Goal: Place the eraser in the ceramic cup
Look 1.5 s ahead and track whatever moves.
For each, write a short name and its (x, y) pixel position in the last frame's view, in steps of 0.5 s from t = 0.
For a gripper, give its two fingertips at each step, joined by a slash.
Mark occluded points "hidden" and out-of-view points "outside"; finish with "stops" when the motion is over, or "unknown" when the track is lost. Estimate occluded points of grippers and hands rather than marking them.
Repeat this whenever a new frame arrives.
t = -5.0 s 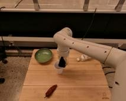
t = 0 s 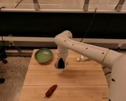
black eraser: (61, 63) (58, 64) stops
robot's right gripper: (62, 64)/(59, 63) (63, 65)/(52, 64) (65, 65)/(51, 64) (67, 64)/(52, 62)

